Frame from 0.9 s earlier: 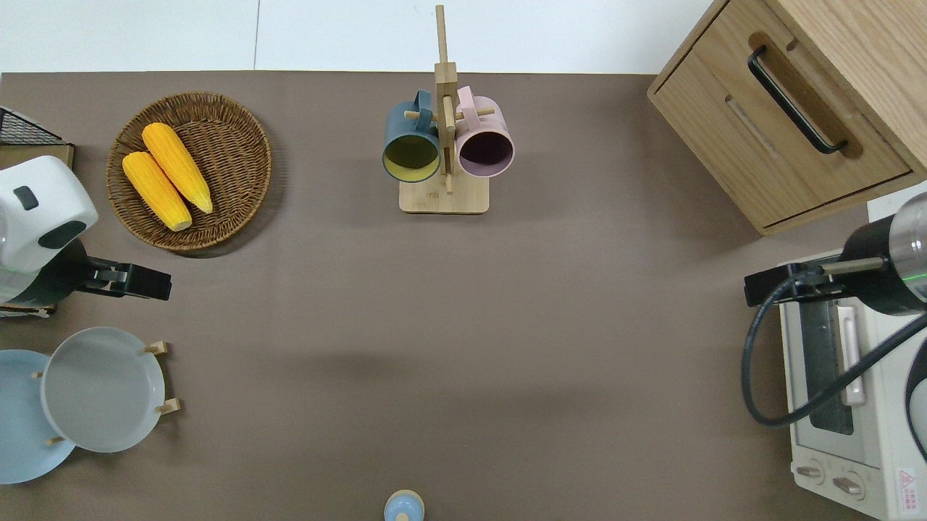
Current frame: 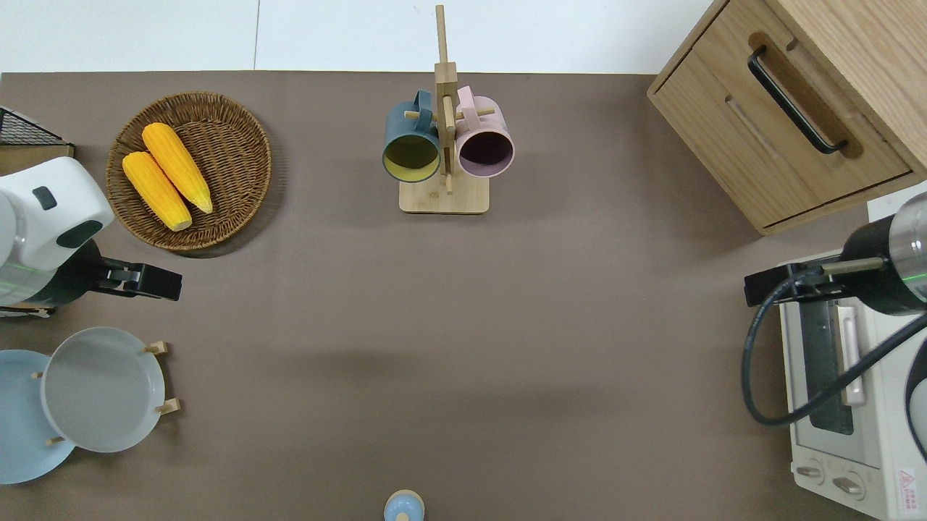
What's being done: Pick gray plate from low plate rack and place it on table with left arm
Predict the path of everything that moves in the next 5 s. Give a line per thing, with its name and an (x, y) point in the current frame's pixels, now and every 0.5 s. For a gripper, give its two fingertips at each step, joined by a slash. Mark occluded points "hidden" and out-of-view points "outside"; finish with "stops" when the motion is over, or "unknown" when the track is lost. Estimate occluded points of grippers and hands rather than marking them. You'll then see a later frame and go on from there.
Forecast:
gray plate: (103, 389) (103, 389) (103, 389) (103, 389) (103, 389) (103, 389) (103, 389) (102, 390) (101, 391) (88, 394) (54, 399)
left gripper: (181, 288)/(175, 288) (101, 304)/(97, 304) (53, 340)/(50, 340) (54, 374)/(48, 375) (71, 383)/(63, 386) (89, 393)/(77, 396) (88, 394)/(74, 397) (84, 393)/(72, 396) (81, 393)/(72, 395) (65, 392)/(60, 395) (25, 392)/(22, 395)

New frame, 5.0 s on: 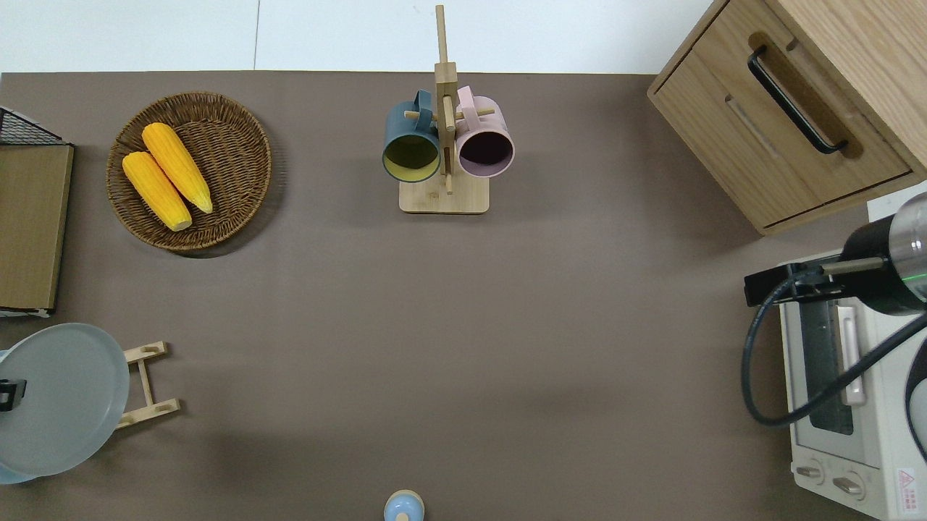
gray plate: (54, 399) (116, 403) (179, 404) (227, 396) (248, 389) (263, 384) (267, 383) (270, 381) (274, 379) stops
left gripper: (25, 392)/(22, 395) (87, 395)/(83, 397) (149, 396)/(145, 397) (199, 389)/(195, 390) (222, 382)/(218, 385) (238, 377)/(234, 380) (241, 375)/(238, 377) (244, 373)/(241, 374) (229, 363)/(233, 363) (200, 353)/(207, 353) (191, 339)/(195, 340)

